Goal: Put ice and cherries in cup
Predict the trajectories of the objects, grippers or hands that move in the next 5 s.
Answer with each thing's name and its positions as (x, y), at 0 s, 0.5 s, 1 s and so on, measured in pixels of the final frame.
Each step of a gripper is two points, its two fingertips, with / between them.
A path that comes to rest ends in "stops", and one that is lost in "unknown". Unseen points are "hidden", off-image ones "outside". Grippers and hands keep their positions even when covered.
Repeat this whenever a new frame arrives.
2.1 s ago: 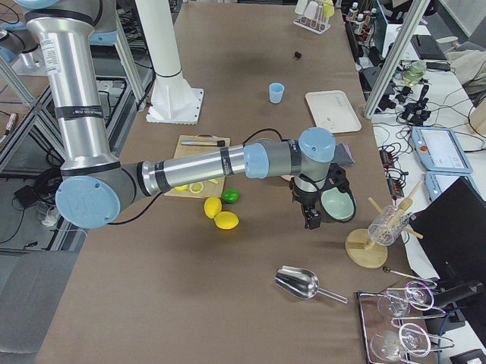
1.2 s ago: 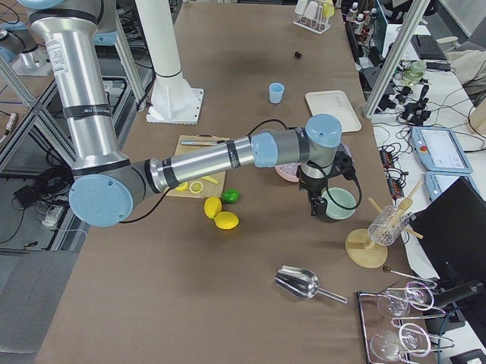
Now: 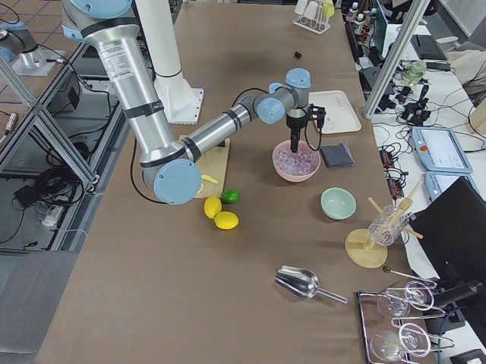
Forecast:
clear ice cube: (292, 168) (292, 168) (292, 168) (292, 168) (292, 168) (292, 168) (292, 168) (292, 162) (293, 153) (294, 144) (289, 114)
robot's right gripper: (296, 136)/(295, 152) (291, 148)/(288, 162) (292, 149)/(288, 163) (296, 153)/(293, 168) (296, 153)/(293, 167) (295, 153)/(292, 167) (294, 155)/(291, 168) (293, 157)/(292, 165) (295, 156)/(294, 163) (295, 138)/(295, 145) (289, 105)/(288, 112)

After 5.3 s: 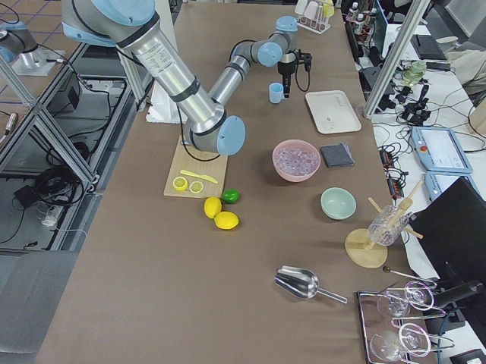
clear ice cube: (286, 97) (284, 92) (281, 87) (279, 86) (279, 87) hidden hidden hidden hidden hidden hidden
robot's right gripper: (287, 91)/(287, 97) (285, 80)/(285, 85) (280, 79)/(281, 84) (278, 80)/(279, 85) (277, 80)/(278, 86) (280, 75)/(282, 86) (295, 97)/(300, 110) (303, 131)/(313, 145) (307, 143)/(317, 157) (306, 147)/(317, 161) (305, 148)/(315, 161)

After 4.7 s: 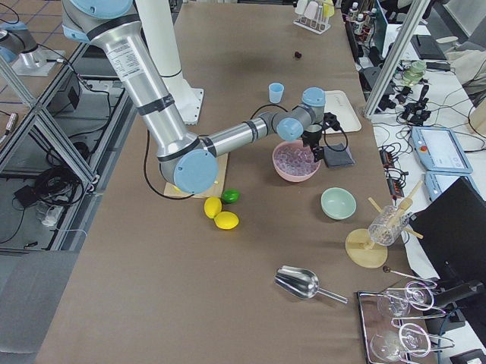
clear ice cube: (314, 157) (314, 157) (314, 157) (313, 153) (311, 142) (298, 106) (289, 86) (284, 84) (279, 82) stops
robot's right gripper: (306, 147)/(316, 161) (305, 149)/(314, 161) (306, 151)/(313, 160) (310, 152)/(313, 156) (308, 141)/(310, 145) (295, 102)/(297, 105) (283, 73)/(284, 76) (279, 74)/(280, 77) (276, 77)/(277, 80) (275, 77)/(276, 80) (277, 75)/(279, 84)

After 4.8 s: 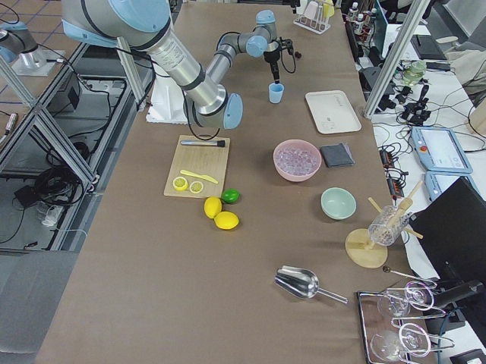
dark red cherries: (298, 55) (298, 55) (298, 55) (298, 55) (298, 55) (298, 55) (298, 55) (300, 55) (301, 56) (299, 60) (290, 70)
robot's left gripper: (298, 7)/(294, 13) (300, 14)/(296, 20) (303, 30)/(298, 37) (303, 37)/(298, 44) (302, 41)/(298, 49) (301, 44)/(296, 52) (298, 48)/(294, 56) (297, 53)/(295, 57) (297, 54)/(297, 56) (301, 54)/(300, 56) (293, 60)/(293, 61)
robot's right gripper: (276, 75)/(277, 83) (283, 75)/(286, 86) (290, 105)/(297, 120) (284, 148)/(295, 166) (267, 191)/(281, 212) (255, 213)/(271, 235) (254, 216)/(269, 239) stops

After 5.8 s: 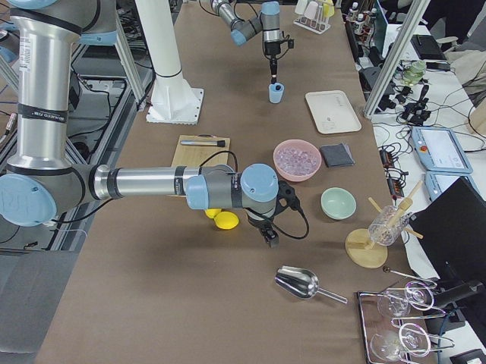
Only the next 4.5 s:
robot's left gripper: (272, 83)/(272, 84) (272, 82)/(272, 83) (271, 83)/(271, 84) (273, 77)/(273, 81) (289, 52)/(288, 57) (294, 18)/(292, 22) (286, 1)/(285, 4) outside/(286, 1) outside outside

